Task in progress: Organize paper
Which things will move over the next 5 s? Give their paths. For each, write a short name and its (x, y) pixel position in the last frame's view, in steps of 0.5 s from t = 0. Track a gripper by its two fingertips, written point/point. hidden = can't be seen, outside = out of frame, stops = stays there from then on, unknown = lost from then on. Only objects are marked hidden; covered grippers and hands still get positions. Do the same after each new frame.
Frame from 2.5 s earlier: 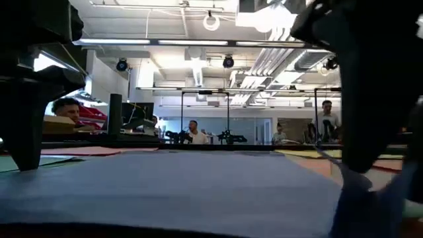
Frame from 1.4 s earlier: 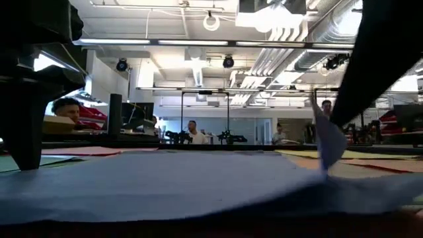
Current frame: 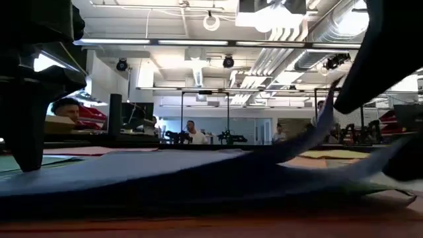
blue paper sheet: (182, 169) (190, 174) (195, 154) (200, 128) (204, 101) (209, 99) (211, 101) (211, 101) (209, 102) (208, 102) (204, 115)
purple paper sheet: (211, 178) (214, 180) (218, 161) (223, 136) (227, 112) (237, 108) (239, 109) (236, 109) (234, 110) (231, 110) (220, 123)
green paper sheet: (198, 195) hidden hidden hidden (178, 100) (185, 104) (186, 107) (183, 112) (179, 120) (175, 127) (105, 143)
left gripper: (30, 171)/(33, 169) (31, 171)/(34, 169) (26, 154)/(25, 151) (20, 134)/(13, 129) (14, 113)/(2, 107) (11, 53)/(0, 61) (8, 47)/(0, 60) (13, 77)/(8, 85) (24, 105)/(22, 105) (34, 132)/(36, 126) outside
right gripper: (342, 112)/(395, 178) (343, 125)/(412, 195) (337, 113)/(388, 167) (329, 95)/(355, 128) (320, 78)/(321, 89) (338, 78)/(335, 86) (343, 80)/(341, 87) (338, 79)/(337, 86) (336, 79)/(334, 86) (334, 79)/(332, 86) (336, 102)/(337, 110)

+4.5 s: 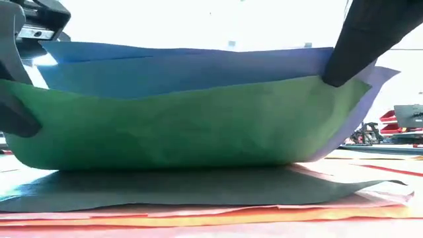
blue paper sheet: (208, 102) (204, 115) (200, 128) (198, 134) (198, 135) (198, 139) (202, 144) (221, 147) (241, 157) (236, 174) (228, 182)
purple paper sheet: (231, 110) (220, 123) (209, 135) (205, 141) (205, 143) (205, 146) (207, 151) (216, 155) (237, 163) (238, 177) (231, 183)
green paper sheet: (175, 127) (105, 143) (35, 159) (8, 165) (10, 164) (12, 164) (13, 164) (19, 163) (25, 162) stops
right gripper: (334, 79)/(332, 86) (336, 102)/(337, 110) (338, 125)/(342, 133) (342, 135)/(348, 144) (348, 136)/(355, 145) (345, 135)/(352, 144) (348, 137)/(357, 146) (365, 134)/(375, 142) outside (382, 71)/(386, 75) (283, 156)/(291, 164)

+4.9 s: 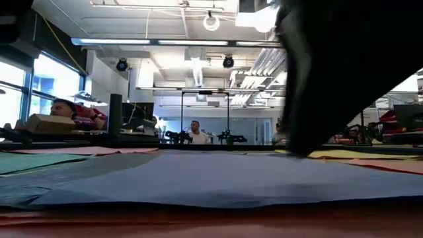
blue paper sheet: (228, 181) (228, 185) (228, 180) (225, 182) (225, 184) (203, 178) (235, 188) (218, 177) (211, 188) (211, 196) (211, 192)
purple paper sheet: (231, 182) (231, 185) (231, 182) (228, 184) (228, 185) (217, 181) (217, 183) (208, 175) (214, 188) (218, 196) (218, 193)
gray paper sheet: (182, 185) (182, 185) (182, 181) (178, 183) (175, 184) (101, 146) (78, 107) (132, 52) (182, 42) (193, 79) (192, 117)
orange paper sheet: (205, 197) (205, 197) (205, 193) (205, 197) (205, 197) (202, 200) (202, 205) stops
pink paper sheet: (205, 192) (205, 192) (205, 188) (205, 192) (205, 192) (199, 194) (198, 199) stops
left gripper: outside (12, 140)/(0, 159) (13, 160)/(0, 178) (5, 147)/(0, 175) (7, 182)/(10, 212) outside outside outside outside (188, 52)/(185, 50) (178, 87)/(174, 86)
right gripper: (291, 149)/(299, 157) (252, 184)/(258, 193) (252, 184)/(258, 193) (252, 184)/(258, 193) (252, 184)/(258, 193) (259, 138)/(268, 144) (266, 163)/(275, 199) (271, 175)/(283, 221) (253, 180)/(260, 217) (244, 177)/(248, 214) (248, 169)/(254, 209)

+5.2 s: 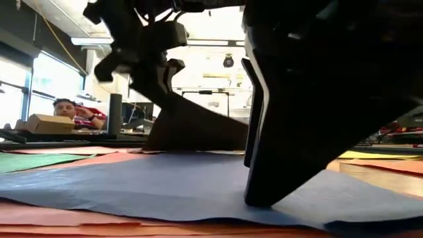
blue paper sheet: (211, 190) (211, 190) (211, 190) (211, 187) (211, 184) (211, 182) (211, 182) (211, 182) (213, 181) (219, 179) (225, 176)
purple paper sheet: (218, 191) (218, 191) (218, 191) (218, 188) (218, 185) (218, 184) (218, 184) (218, 184) (220, 182) (225, 180) (231, 164)
gray paper sheet: (195, 127) (195, 140) (192, 144) (193, 147) (195, 150) (196, 152) (196, 152) (196, 152) (196, 152) (196, 152) hidden
orange paper sheet: (202, 202) (202, 202) (202, 202) (202, 201) (202, 199) (202, 198) (202, 198) (202, 198) (202, 197) (202, 192) (203, 187)
pink paper sheet: (198, 196) (198, 196) (198, 196) (198, 195) (198, 193) (198, 192) (198, 192) (198, 192) (199, 191) (201, 187) (203, 184)
left gripper: (171, 111)/(167, 110) (172, 123)/(168, 122) (168, 127)/(164, 126) (163, 122)/(155, 125) (158, 118)/(147, 124) (137, 99)/(123, 107) (90, 56)/(71, 60) (38, 41)/(14, 35) (55, 148)/(47, 148) (70, 183)/(48, 190) (76, 153)/(51, 162)
right gripper: (250, 167)/(258, 206) (251, 182)/(256, 207) (249, 188)/(252, 208) (246, 169)/(251, 184) (244, 150)/(250, 160) (243, 139)/(249, 146) outside (195, 59)/(206, 65) (221, 153)/(242, 182) (216, 158)/(231, 183) (190, 164)/(198, 177)

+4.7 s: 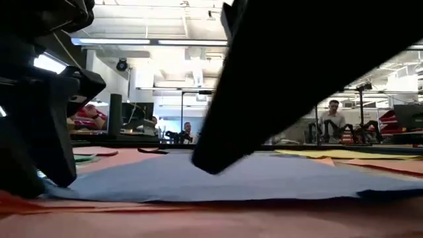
blue paper sheet: (221, 178) (227, 174) (231, 171) (227, 172) (223, 172) (215, 163) (208, 156) (202, 149) (211, 131) (211, 111) (215, 120)
purple paper sheet: (228, 180) (234, 154) (238, 139) (237, 163) (230, 168) (221, 163) (214, 157) (208, 151) (218, 131) (215, 116) (218, 124)
orange paper sheet: (202, 189) (203, 186) (205, 184) (205, 184) (202, 182) (190, 174) (199, 176) (221, 185) stops
pink paper sheet: (202, 185) (203, 183) (205, 180) (205, 180) (202, 179) (190, 171) (199, 173) (221, 180) stops
left gripper: (67, 186)/(34, 197) (82, 131)/(62, 139) (97, 94)/(86, 100) (110, 115)/(94, 123) (122, 102)/(96, 108) (122, 145)/(89, 144) (124, 162)/(88, 159) (126, 163)/(93, 159) (124, 161)/(94, 157) (126, 161)/(98, 157) (122, 159)/(98, 155)
right gripper: (198, 159)/(210, 173) (184, 168)/(190, 179) (171, 178)/(173, 186) (163, 188)/(165, 196) (160, 188)/(164, 195) (170, 183)/(172, 190) (165, 178)/(167, 185) (152, 172)/(153, 178) (133, 152)/(135, 158) (161, 107)/(163, 114) (195, 131)/(196, 137)

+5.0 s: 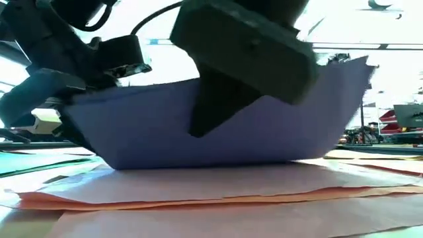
blue paper sheet: (215, 120) (221, 127) (228, 134) (235, 141) (231, 141) (233, 141) (234, 141) (235, 141) (235, 141) (225, 143) (225, 143)
purple paper sheet: (218, 124) (223, 130) (227, 137) (231, 144) (231, 147) (231, 147) (231, 147) (229, 147) (223, 147) stops
orange paper sheet: (218, 186) (210, 187) (203, 188) (195, 190) (188, 188) (185, 179) (181, 170) (180, 172) (185, 189) (185, 189) (188, 190)
pink paper sheet: (218, 181) (210, 182) (203, 184) (195, 185) (188, 184) (186, 176) (183, 168) (183, 169) (185, 184) stops
left gripper: (122, 159)/(98, 155) (88, 168)/(65, 165) (54, 178)/(33, 175) (20, 188)/(0, 185) (55, 180)/(0, 173) (63, 153)/(0, 150) (71, 125)/(0, 127) (78, 103)/(8, 105) (85, 89)/(28, 83) (5, 138)/(0, 136) (23, 159)/(3, 151)
right gripper: (195, 131)/(196, 137) (210, 146)/(211, 152) (224, 161)/(226, 168) (239, 176)/(241, 183) (218, 178)/(220, 186) stops

